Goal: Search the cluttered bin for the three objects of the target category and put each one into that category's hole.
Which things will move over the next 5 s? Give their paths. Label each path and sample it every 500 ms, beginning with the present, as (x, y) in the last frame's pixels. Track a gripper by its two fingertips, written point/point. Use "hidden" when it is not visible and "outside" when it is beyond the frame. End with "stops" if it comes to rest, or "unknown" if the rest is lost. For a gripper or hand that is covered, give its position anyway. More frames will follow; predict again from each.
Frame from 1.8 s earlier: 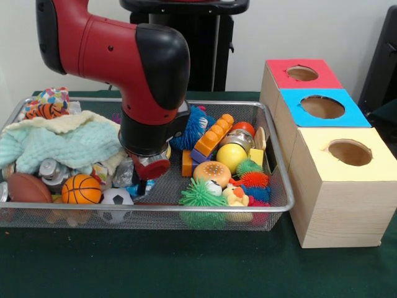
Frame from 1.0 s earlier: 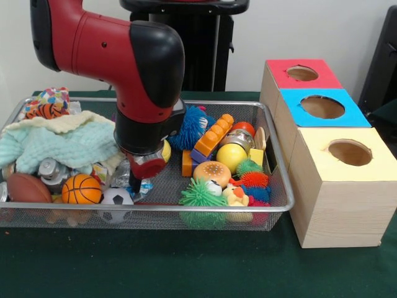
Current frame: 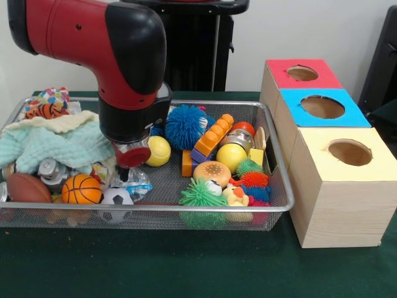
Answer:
yellow tennis ball: (156, 151) (155, 151) (156, 151) (154, 152) (148, 151) (141, 151) (142, 155) (145, 157) (151, 157) (168, 157) (173, 159)
gripper: (120, 174)/(120, 174) (125, 182)/(118, 168) (137, 193)/(128, 177) (160, 179)/(149, 164) (152, 157)/(143, 142) (128, 164)/(120, 149) (122, 163)/(116, 148) (124, 162)/(123, 148) (128, 171)/(128, 159) (154, 174)/(149, 163) (161, 180)/(154, 170)

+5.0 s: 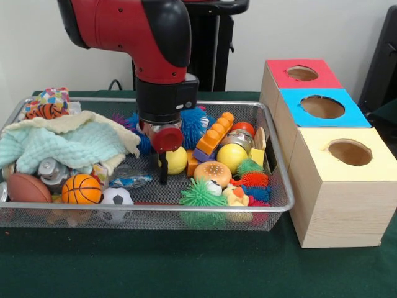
yellow tennis ball: (173, 160) (173, 156) (169, 147) (169, 145) (162, 158) (162, 162) (160, 160) (156, 161) stops
gripper: (161, 180)/(154, 170) (160, 181)/(151, 169) (160, 157)/(152, 143) (158, 157)/(150, 142) (167, 120)/(159, 102) (158, 141)/(150, 122) (144, 166)/(136, 146) (136, 181)/(128, 161) (129, 191)/(121, 172) (127, 192)/(120, 173) (117, 195)/(111, 176)

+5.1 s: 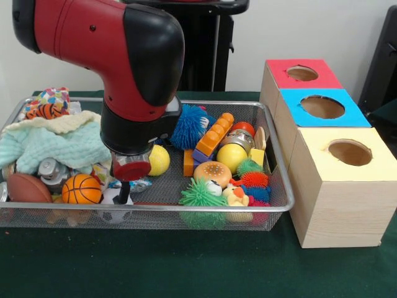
gripper: (118, 195)/(112, 176) (125, 197)/(119, 177) (143, 199)/(136, 179) (143, 201)/(136, 181) (144, 206)/(137, 187) (145, 207)/(138, 188) (142, 206)/(135, 187) (142, 206)/(135, 188) (140, 206)/(133, 187) (131, 198)/(125, 179) (129, 188)/(123, 168)

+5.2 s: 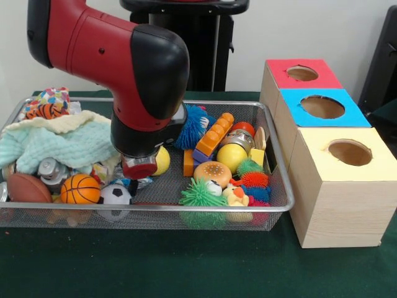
yellow tennis ball: (154, 161) (159, 156) stops
gripper: (127, 188)/(122, 168) (110, 181)/(109, 177) (106, 183)/(106, 183) (107, 186)/(107, 186) (103, 178)/(103, 178) (109, 172)/(106, 153) (119, 178)/(116, 158) (137, 186)/(133, 167) (136, 181)/(132, 162) (146, 168)/(138, 149) (137, 164)/(130, 145)

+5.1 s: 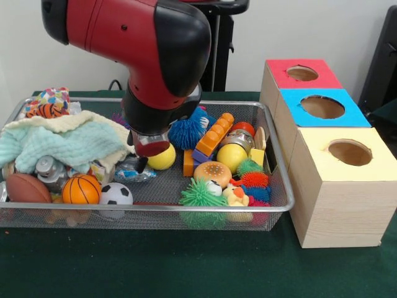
gripper: (136, 164)/(129, 145) (124, 179)/(118, 160) (128, 191)/(122, 172) (135, 193)/(130, 174) (145, 191)/(139, 173) (146, 190)/(140, 171) (143, 189)/(137, 170) (143, 189)/(137, 170) (145, 188)/(140, 169) (142, 187)/(137, 169) (133, 185)/(129, 167)

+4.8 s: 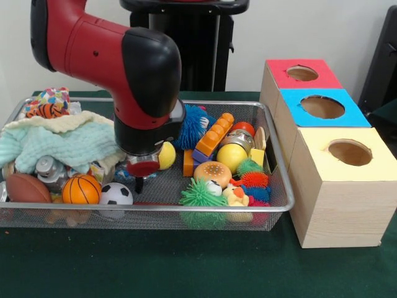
crushed clear plastic bottle: (135, 171) (132, 169) (128, 166) (127, 168) (132, 171) (140, 157) (141, 130) (149, 90) (194, 56) (227, 46) (240, 50)
yellow tennis ball: (161, 155) (165, 151) (153, 151) stops
gripper: (136, 186)/(132, 168) (128, 178)/(127, 171) (123, 174)/(122, 170) (122, 177)/(122, 174) (124, 175)/(124, 174) (134, 158)/(133, 156) (131, 124)/(131, 123) (133, 83)/(132, 82) (184, 46)/(183, 45) (223, 36)/(222, 35) (233, 42)/(232, 41)

